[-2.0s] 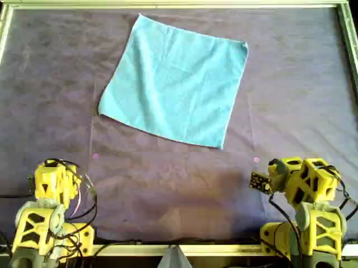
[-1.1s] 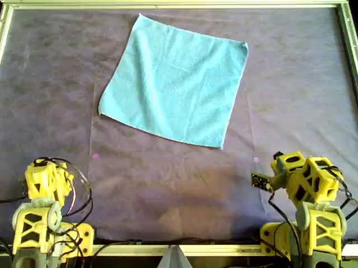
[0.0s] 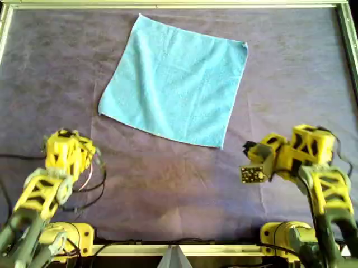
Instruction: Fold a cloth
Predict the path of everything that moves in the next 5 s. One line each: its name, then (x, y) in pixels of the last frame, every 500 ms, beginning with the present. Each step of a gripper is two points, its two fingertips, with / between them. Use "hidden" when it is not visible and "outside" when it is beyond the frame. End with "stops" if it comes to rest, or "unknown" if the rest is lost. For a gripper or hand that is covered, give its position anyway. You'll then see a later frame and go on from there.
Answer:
light blue cloth: (176, 83) (176, 83) (176, 83) (176, 83) (176, 83) (176, 83) (176, 83) (176, 83) (177, 83) (174, 95) (174, 98)
left gripper: (85, 145)/(82, 143) (102, 120)/(95, 117) (107, 118)/(100, 113) (108, 118)/(100, 112) (108, 117)/(101, 112) (108, 116)/(102, 111) (109, 112)/(105, 108) (110, 107)/(107, 106) (113, 114)/(111, 113) (115, 138)/(113, 136) (115, 143)/(113, 142)
right gripper: (244, 151)/(244, 145) (228, 158)/(232, 153) (234, 156)/(238, 151) (226, 149)/(231, 144) (219, 145)/(224, 139) (213, 141)/(217, 136) (210, 136)/(213, 132) (212, 132)/(214, 130) (224, 124)/(225, 121) (229, 129)/(230, 127) (230, 131)/(231, 129)

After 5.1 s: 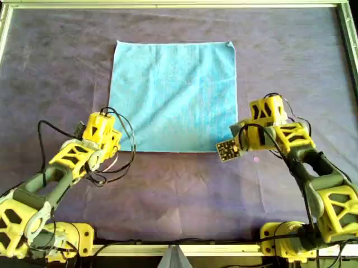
light blue cloth: (174, 98) (174, 88) (175, 78) (175, 72) (174, 70) stops
left gripper: (115, 143)/(113, 142) (123, 120)/(120, 119) (124, 90)/(122, 89) (120, 67)/(117, 66) (119, 60)/(117, 59) (120, 57)/(118, 55) (120, 55)/(117, 51) (96, 52)/(92, 48) (56, 48)/(50, 46) outside outside
right gripper: (230, 131)/(232, 129) (229, 109)/(230, 107) (224, 80)/(226, 78) (222, 59)/(224, 57) (225, 53)/(227, 50) (229, 51)/(232, 48) (236, 53)/(238, 46) (257, 52)/(260, 43) (287, 48)/(290, 41) (326, 69)/(331, 60) (313, 116)/(319, 109)

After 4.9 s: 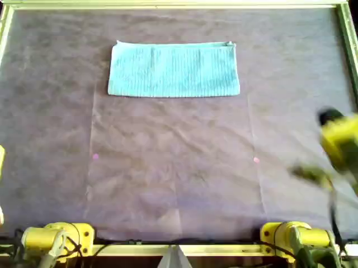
left gripper: outside (54, 114)/(50, 113) (67, 121)/(63, 120) (79, 127)/(76, 127) (80, 130)/(75, 123) (83, 114)/(79, 109) (96, 104)/(90, 98) (110, 102)/(105, 95) (114, 94)/(109, 88) (115, 90)/(111, 84) (116, 87)/(113, 83)
right gripper: (319, 118)/(326, 110) (285, 108)/(291, 105) (278, 118)/(283, 115) (271, 128)/(276, 125) (262, 129)/(268, 122) (254, 114)/(258, 104) (232, 107)/(237, 102) (232, 93)/(237, 88) (231, 91)/(237, 85) (229, 87)/(235, 82) (230, 85)/(235, 81)

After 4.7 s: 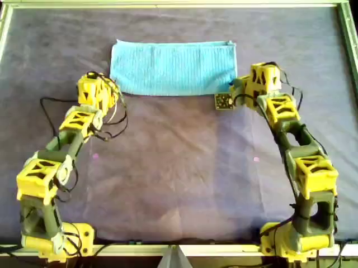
light blue cloth: (174, 69) (174, 69) (174, 72) (175, 80) (175, 89) (176, 97) (176, 106) (176, 112) stops
left gripper: (116, 88)/(112, 83) (116, 86)/(113, 84) (116, 89)/(114, 88) (115, 99)/(112, 97) (113, 109)/(111, 107) (112, 119)/(110, 117) (111, 129)/(108, 127) (110, 136)/(107, 134) (103, 135)/(99, 130) (93, 135)/(88, 128) (90, 130)/(84, 123)
right gripper: (229, 85)/(234, 80) (232, 85)/(235, 81) (234, 87)/(236, 84) (236, 94)/(238, 91) (239, 101)/(240, 98) (240, 109)/(242, 106) (241, 117)/(242, 115) (241, 125)/(243, 123) (245, 136)/(247, 131) (251, 151)/(252, 141) (249, 152)/(253, 143)

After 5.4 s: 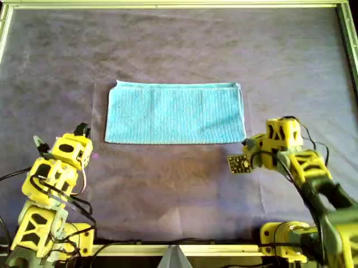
light blue cloth: (176, 113) (175, 113) (175, 113) (164, 111) (151, 111) (140, 112) stops
right gripper: (242, 144)/(247, 139) (236, 123)/(241, 118) (240, 120)/(241, 118) (205, 109)/(207, 106) (158, 108)/(160, 105) (119, 118)/(120, 115) (139, 112)/(141, 106) (243, 68)/(245, 61) (322, 61)/(326, 55) (329, 98)/(335, 91) (321, 125)/(329, 118)

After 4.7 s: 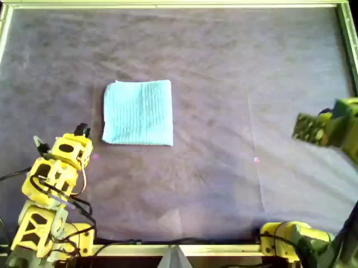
left gripper: (90, 130)/(84, 123) (90, 130)/(84, 123) (90, 130)/(84, 123) (82, 128)/(76, 122) (71, 133)/(65, 128) (71, 163)/(66, 158) (70, 176)/(65, 172) stops
right gripper: (319, 117)/(326, 110) (323, 130)/(331, 124) (301, 126)/(307, 122) (286, 131)/(291, 128) (277, 140)/(282, 136) (274, 151)/(278, 147) (272, 167)/(275, 163) (276, 170)/(279, 167) stops

